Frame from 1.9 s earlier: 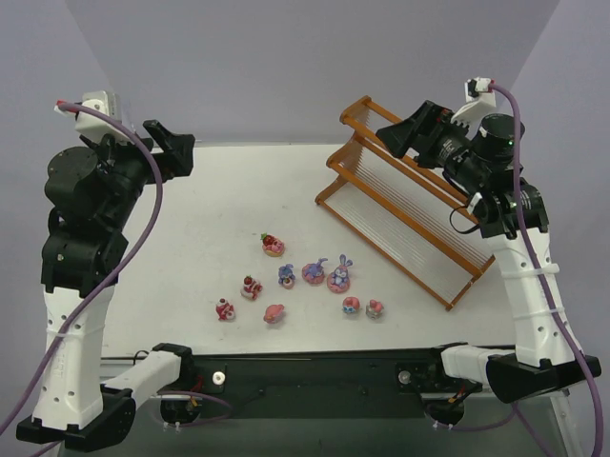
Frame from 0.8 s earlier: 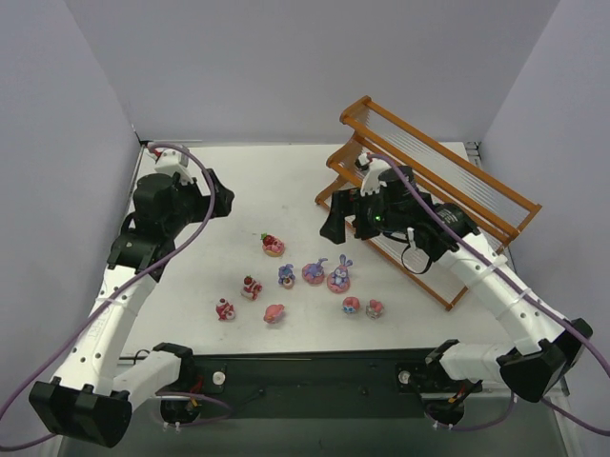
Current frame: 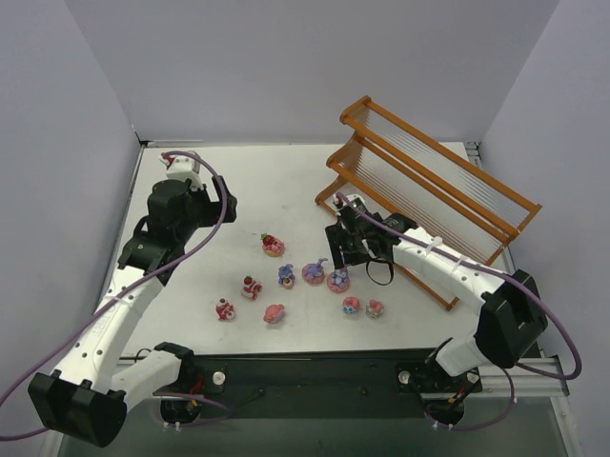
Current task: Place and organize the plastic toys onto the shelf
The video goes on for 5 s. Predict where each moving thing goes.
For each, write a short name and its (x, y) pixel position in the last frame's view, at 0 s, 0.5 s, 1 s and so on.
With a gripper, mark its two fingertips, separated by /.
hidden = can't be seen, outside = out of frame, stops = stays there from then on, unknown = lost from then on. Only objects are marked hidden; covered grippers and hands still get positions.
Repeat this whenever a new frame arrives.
upright purple bunny on pink donut: (339, 275) (339, 275) (337, 273) (340, 261) (357, 237) (365, 228) (360, 211) (352, 188) hidden hidden hidden
robot's left gripper: (201, 202)/(235, 200) (202, 203)/(236, 200) (201, 203)/(236, 200) (204, 203)/(238, 201) (236, 206)/(266, 211) (268, 207)/(294, 216) (271, 208)/(297, 217) (295, 186)/(318, 198) (337, 176)/(356, 195) (348, 179)/(360, 193) (349, 180)/(361, 192)
robot's right gripper: (337, 265)/(356, 259) (342, 265)/(351, 262) (344, 261)/(344, 261) (352, 253)/(353, 253) (369, 229)/(370, 229) (385, 218)/(387, 218) (374, 205)/(375, 204) (364, 176)/(366, 176) (359, 183)/(360, 183) stops

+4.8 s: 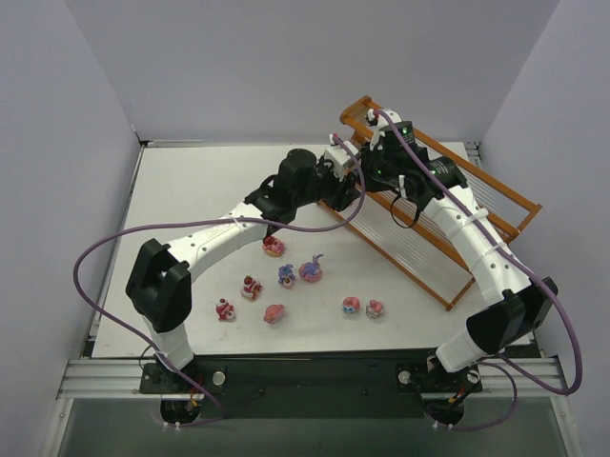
upright purple bunny on pink donut: hidden hidden hidden (355, 160) (364, 166) stops
robot's left gripper: (348, 180)/(361, 193) (349, 178)/(361, 189) (351, 180)/(362, 189) (357, 151)/(368, 159) (368, 152)/(379, 160) (371, 155)/(381, 163) (370, 150)/(380, 158) (368, 149)/(377, 157) (371, 152)/(380, 160) (369, 153)/(383, 164) (362, 150)/(382, 163)
robot's right gripper: (359, 181)/(360, 181) (358, 182)/(362, 181) (359, 176)/(373, 177) (395, 168)/(414, 173) (402, 175)/(422, 180) (403, 183)/(422, 188) (403, 186)/(423, 191) stops

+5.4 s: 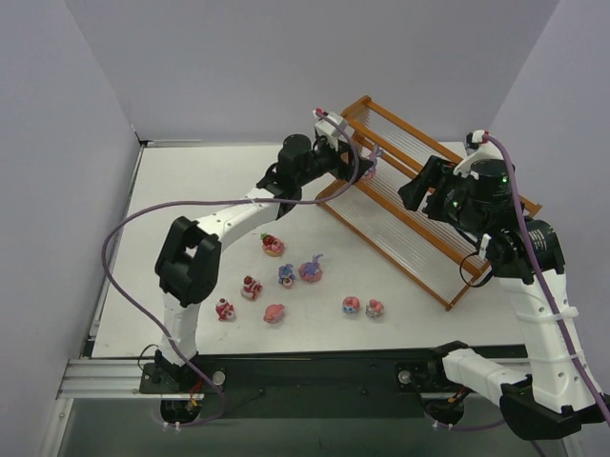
robot's left gripper: (351, 145)/(373, 161) (287, 168)/(316, 182) (215, 216)/(250, 216) (197, 229)/(233, 228) (196, 228)/(232, 228) (197, 228)/(233, 228) (199, 228)/(235, 228) (203, 232)/(238, 231) stops
robot's right gripper: (401, 193)/(424, 199) (355, 224)/(378, 217) (290, 267)/(302, 254) (282, 284)/(289, 272) (286, 276)/(293, 263) (282, 265)/(290, 252) (281, 256)/(291, 246) (288, 265)/(299, 256) (292, 261)/(305, 253) (292, 275)/(304, 255) (289, 284)/(295, 266)

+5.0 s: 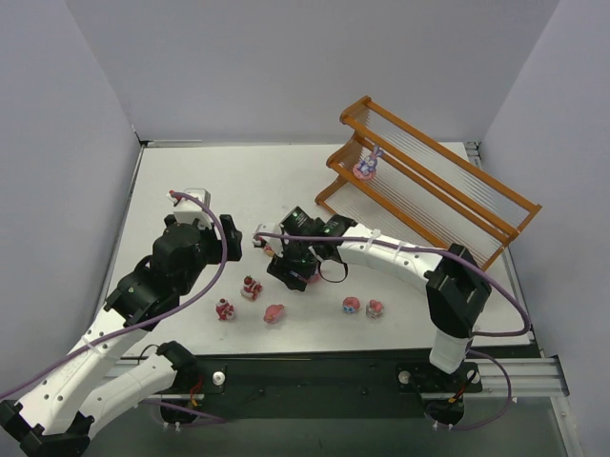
small blue-purple bunny with cupcake: hidden (295, 279) (294, 279) (294, 278) (292, 276) (299, 253) (340, 231) (384, 210) (410, 197) stops
robot's left gripper: (205, 232)/(240, 233) (205, 232)/(239, 232) (205, 232)/(240, 232) (205, 232)/(240, 232) (204, 231)/(239, 232) (213, 240)/(246, 243) (242, 235)/(271, 243) stops
robot's right gripper: (290, 287)/(297, 268) (287, 277)/(294, 258) (288, 274)/(293, 261) (289, 267)/(290, 265) (290, 265)/(292, 262) (299, 242)/(302, 240) (337, 219)/(341, 218) (407, 190)/(411, 189) (417, 187)/(421, 187) (413, 193)/(417, 193) (415, 193)/(418, 194)

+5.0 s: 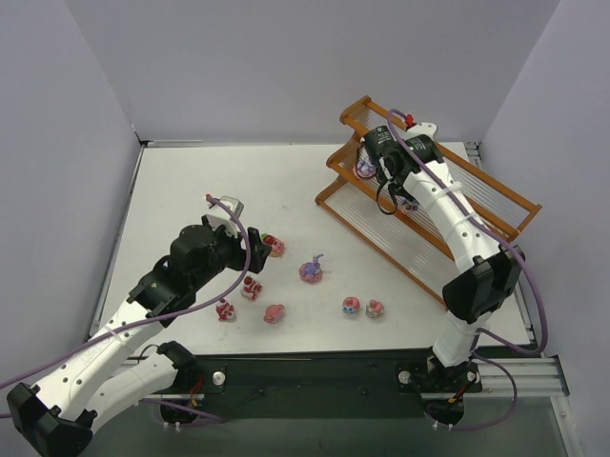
reclining purple bunny on pink donut: (311, 269) (311, 269) (311, 269) (311, 269) (311, 269) (311, 269) (311, 270) (314, 272) (324, 276) (328, 287) (326, 287)
robot's left gripper: (242, 237)/(271, 247) (241, 238)/(270, 248) (241, 238)/(270, 248) (241, 238)/(271, 248) (242, 238)/(271, 249) (238, 236)/(268, 246) (281, 249)/(304, 259) (310, 256)/(328, 268) (328, 258)/(332, 262) (326, 260)/(339, 277) (283, 232)/(305, 247)
robot's right gripper: (415, 193)/(418, 194) (413, 193)/(416, 194) (409, 192)/(420, 195) (407, 189)/(419, 193) (356, 208)/(381, 207) (309, 246)/(324, 234) (329, 229)/(349, 223) (357, 220)/(379, 219) (362, 226)/(384, 225) (358, 231)/(380, 229) (329, 278)/(344, 266)

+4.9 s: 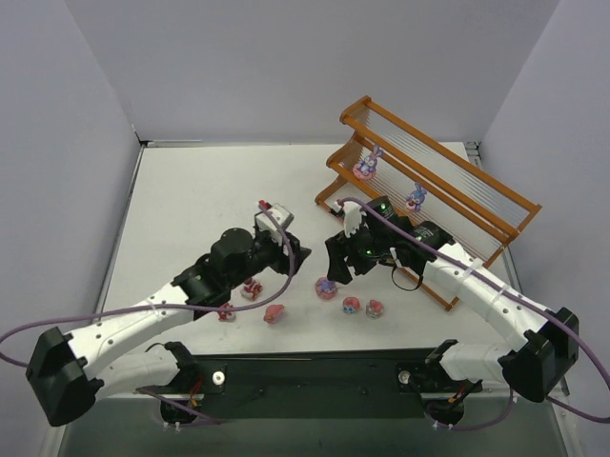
reclining purple bunny on pink donut: (326, 287) (326, 287) (327, 286) (330, 282) (350, 244) (396, 235) hidden hidden hidden hidden hidden
robot's left gripper: (290, 235)/(311, 250) (222, 228)/(250, 232) (220, 231)/(248, 235) (218, 231)/(246, 234) (229, 234)/(257, 239) (245, 239)/(270, 247) stops
robot's right gripper: (330, 277)/(345, 266) (320, 288)/(330, 280) (325, 284)/(330, 279) (331, 274)/(332, 273) (353, 235)/(354, 234) (404, 225)/(404, 224) (446, 229)/(447, 228) (456, 239)/(456, 238) (460, 236)/(460, 236) stops

